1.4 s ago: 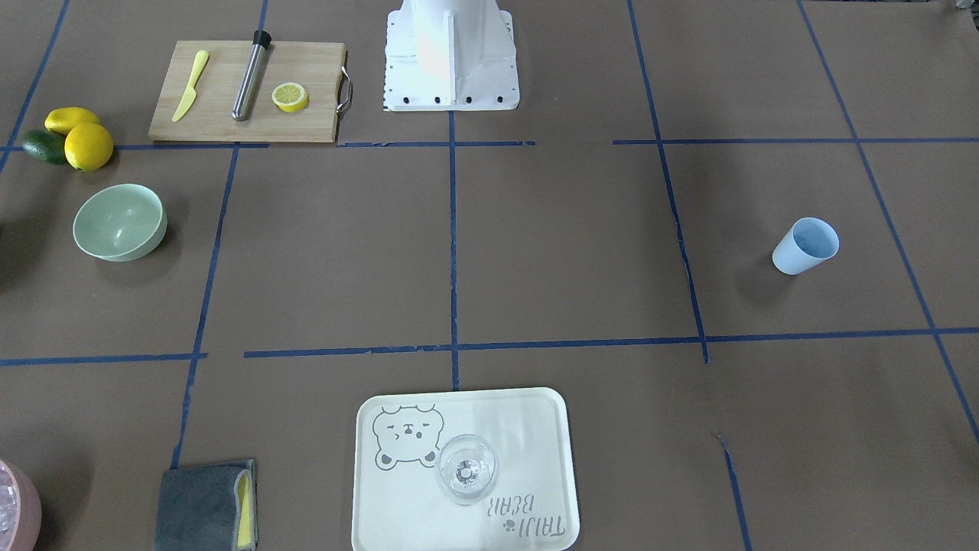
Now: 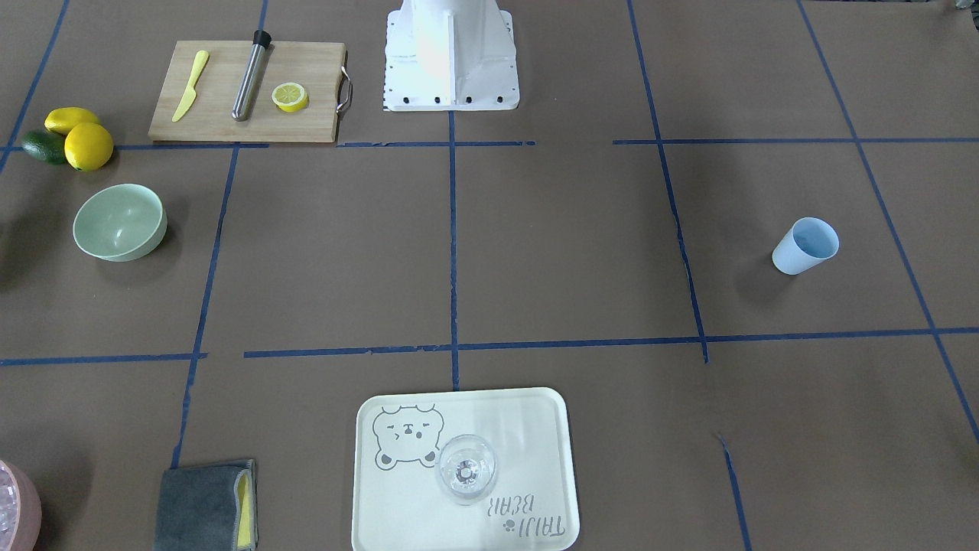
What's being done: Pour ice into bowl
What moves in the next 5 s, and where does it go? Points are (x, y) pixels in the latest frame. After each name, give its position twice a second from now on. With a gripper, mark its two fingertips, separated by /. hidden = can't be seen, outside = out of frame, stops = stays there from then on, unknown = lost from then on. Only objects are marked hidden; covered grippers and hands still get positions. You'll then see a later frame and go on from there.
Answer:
green bowl: (119, 222) (119, 222) (119, 222) (120, 221) (122, 218) (124, 216) (162, 218) (236, 226) (311, 234) (364, 240) (408, 245)
robot's right gripper: outside outside (9, 238)/outside (78, 217)/(24, 228) (104, 222)/(65, 228) (93, 226)/(88, 227) (98, 232)/(95, 233) (153, 250)/(150, 250) (315, 247)/(312, 247) (426, 264)/(423, 264) (435, 259)/(433, 259)

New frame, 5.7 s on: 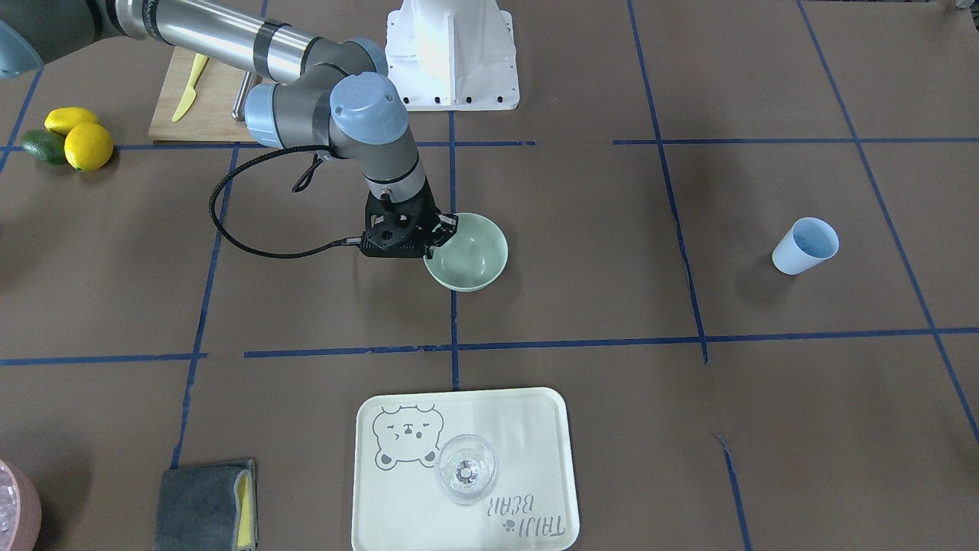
robot's left gripper: outside outside outside outside outside outside/(919, 261) (959, 291)/(891, 269) (931, 258)/(870, 230) (882, 242)/(827, 220) (891, 231)/(833, 219) (875, 226)/(816, 220)
robot's right gripper: (428, 259)/(426, 259) (430, 261)/(401, 260) (407, 268)/(349, 270) (296, 278)/(226, 287) (148, 288)/(69, 304) (34, 283)/outside outside outside outside stops

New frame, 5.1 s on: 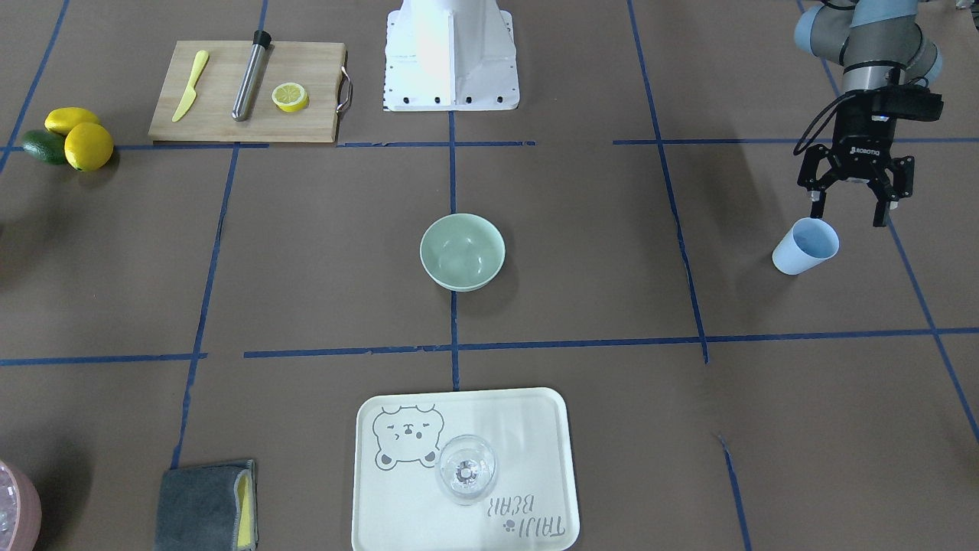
robot's left gripper: (869, 226)/(811, 220) (853, 222)/(799, 219) (838, 227)/(785, 226) (828, 234)/(775, 234) (824, 239)/(772, 240) (818, 242)/(767, 242) (833, 249)/(782, 250) (837, 255)/(785, 256) (828, 265)/(776, 267) (843, 269)/(791, 273) (836, 273)/(792, 276)

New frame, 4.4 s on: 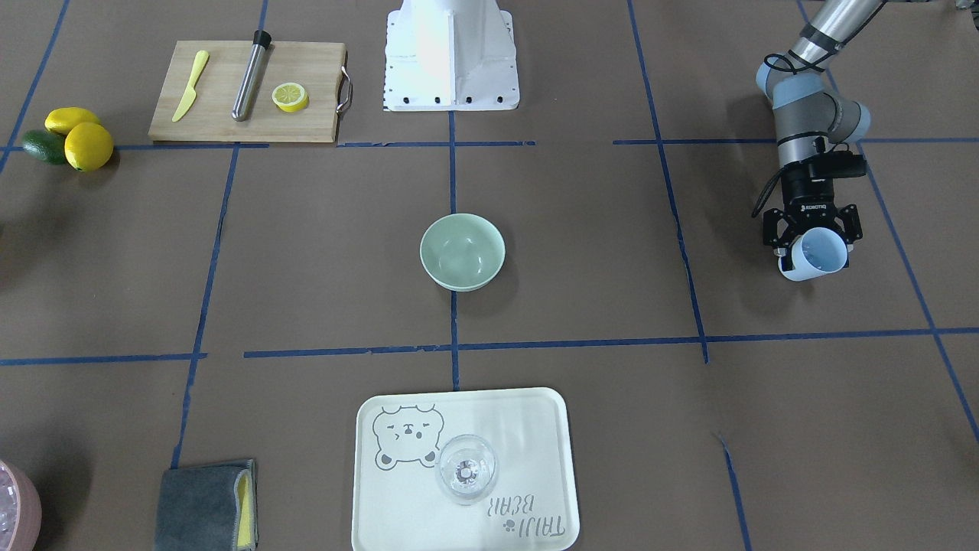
light blue cup: (814, 254) (810, 253) (805, 252) (759, 251) (673, 252) (624, 250) (581, 246) (555, 237) (537, 224) (523, 213) (522, 207)
ice cubes: hidden hidden (802, 254) (757, 254) (671, 253) hidden hidden hidden hidden (472, 246) (466, 253)
robot's left gripper: (843, 269)/(791, 272) (839, 271)/(790, 274) (822, 274)/(782, 274) (795, 274)/(750, 270) (693, 282)/(645, 273) (645, 285)/(597, 281) (593, 271)/(554, 276) (552, 253)/(530, 265) (531, 239)/(531, 256) (518, 225)/(535, 243) (514, 216)/(536, 233)

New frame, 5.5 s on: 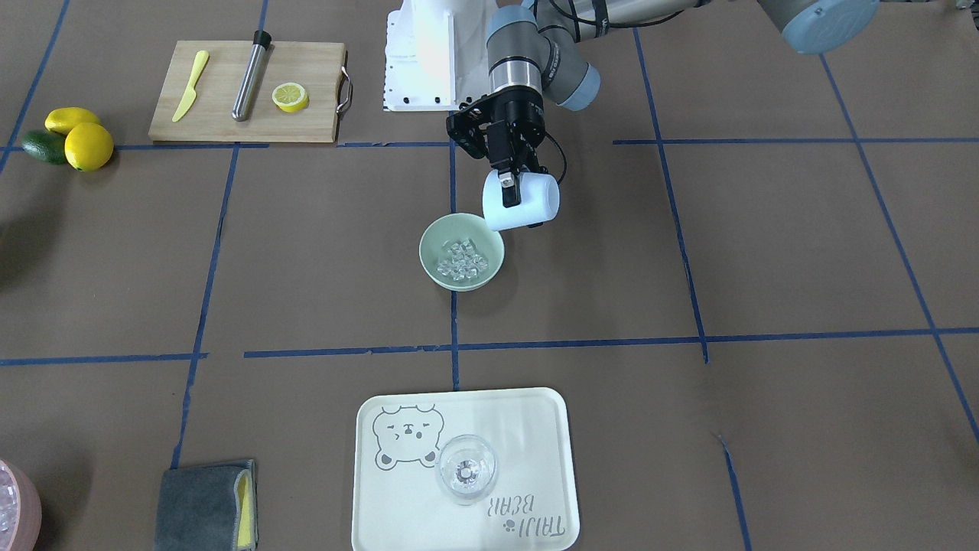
light blue cup: (522, 201) (536, 220) (556, 240) (659, 280) (758, 275) (833, 256) (891, 241) (857, 246) (820, 248) (800, 250) (791, 250)
robot's left gripper: (515, 211)/(535, 229) (524, 193)/(537, 217) (559, 264)/(546, 272) (669, 325)/(631, 308) (785, 324)/(734, 302) (854, 278)/(802, 260) (911, 272)/(862, 261) (863, 270)/(821, 263) (826, 275)/(786, 271) (808, 274)/(769, 271) (804, 272)/(765, 269)

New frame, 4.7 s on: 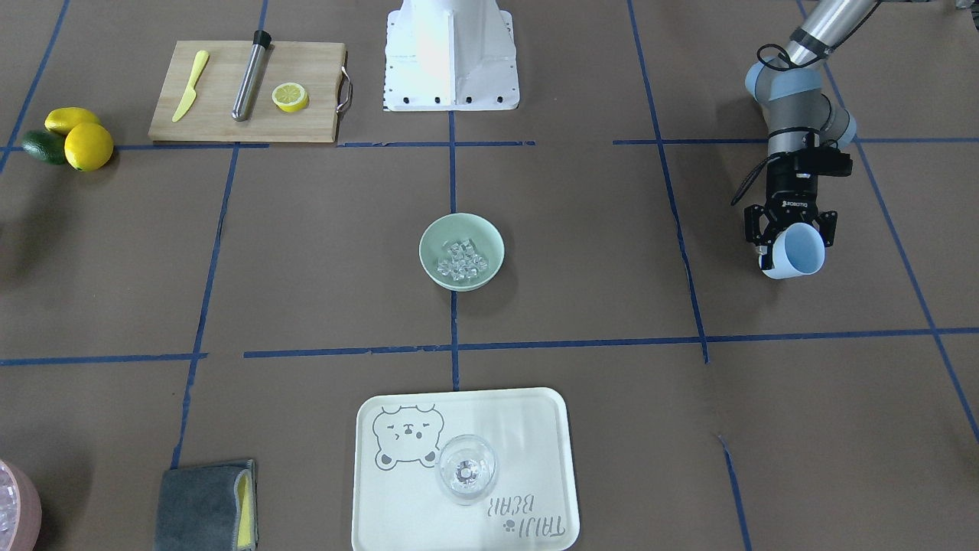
robot's left gripper: (806, 273)/(768, 271) (805, 271)/(764, 268) (814, 265)/(761, 261) (827, 248)/(772, 241) (837, 235)/(776, 224) (860, 270)/(795, 257) (922, 285)/(850, 269) outside/(929, 267) outside outside/(975, 186) outside
robot's right gripper: outside outside outside outside outside outside outside outside outside outside (129, 217)/(58, 232)

